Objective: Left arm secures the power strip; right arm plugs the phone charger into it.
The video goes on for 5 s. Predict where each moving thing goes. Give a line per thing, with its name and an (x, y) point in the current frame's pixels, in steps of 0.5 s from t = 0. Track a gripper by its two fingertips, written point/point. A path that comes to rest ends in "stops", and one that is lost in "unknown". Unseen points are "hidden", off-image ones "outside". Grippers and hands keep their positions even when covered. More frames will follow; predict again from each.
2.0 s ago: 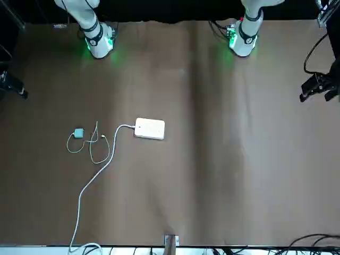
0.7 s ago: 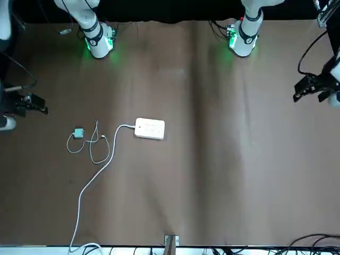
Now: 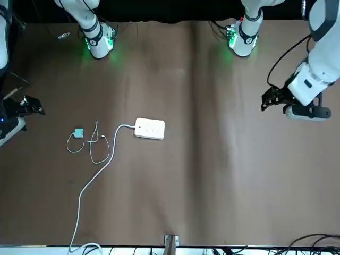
left gripper: (45, 114)/(26, 129) (43, 113)/(31, 135) (45, 114)/(40, 139) (49, 115)/(49, 140) (58, 117)/(58, 139) (66, 118)/(67, 138) (73, 120)/(74, 139) (77, 123)/(77, 141) (79, 124)/(78, 141) stops
right gripper: (262, 110)/(285, 113) (242, 118)/(261, 122) (223, 125)/(238, 129) (208, 130)/(220, 133) (191, 131)/(199, 134) (174, 132)/(178, 135) (162, 132)/(164, 134) (158, 129)/(160, 132) stops

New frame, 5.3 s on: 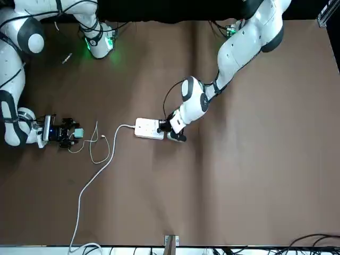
light teal phone charger: (79, 133) (79, 133) (79, 133) (79, 133) (73, 137) (64, 142) (57, 146) (56, 146) (67, 142) (82, 137) (98, 131)
left gripper: (80, 125)/(79, 142) (80, 126)/(79, 142) (81, 127)/(80, 140) (82, 128)/(81, 138) (76, 132)/(75, 142) (67, 137)/(66, 148) (60, 139)/(58, 152) (60, 139)/(57, 152) (72, 137)/(68, 147) (88, 133)/(84, 141) (104, 128)/(101, 134)

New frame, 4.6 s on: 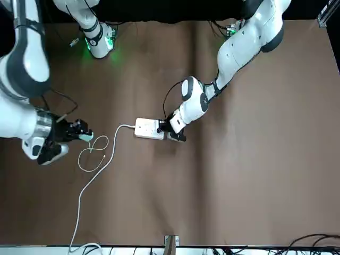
light teal phone charger: (86, 136) (101, 130) (114, 126) (125, 124) (136, 121) (143, 121) (147, 122) stops
left gripper: (91, 132)/(88, 139) (107, 127)/(104, 133) (118, 123)/(116, 129) (130, 121)/(127, 127) (141, 118)/(138, 124) (148, 118)/(146, 124) (151, 120)/(149, 126) stops

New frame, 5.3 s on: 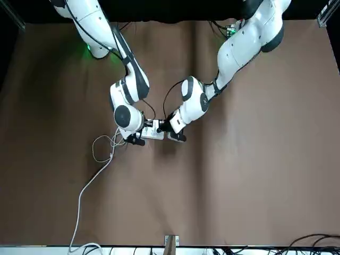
left gripper: (152, 122)/(150, 127) (152, 122)/(150, 127) (153, 122)/(150, 127) (153, 122)/(150, 127) (153, 122)/(150, 127) (153, 122)/(151, 127) (154, 122)/(152, 127) (154, 122)/(153, 126) (155, 123)/(154, 126) (143, 128)/(142, 132) (115, 132)/(113, 137)

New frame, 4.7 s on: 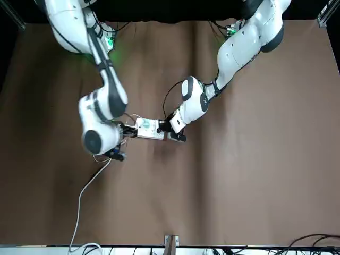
left gripper: (137, 131)/(136, 135) (95, 134)/(93, 138) (65, 124)/(64, 128) (41, 99)/(39, 103) (40, 96)/(38, 100) (46, 100)/(44, 104) (48, 99)/(46, 103) (48, 99)/(47, 103) (47, 100)/(45, 104) (47, 103)/(46, 107) (47, 103)/(45, 107)
right gripper: (157, 130)/(159, 132) (160, 126)/(159, 135) (161, 127)/(160, 136) (176, 134)/(173, 143) (198, 146)/(205, 154) (231, 146)/(248, 151) (272, 130)/(296, 131) (297, 116)/(324, 114) (302, 103)/(329, 101) (296, 97)/(321, 94) (293, 101)/(317, 98)

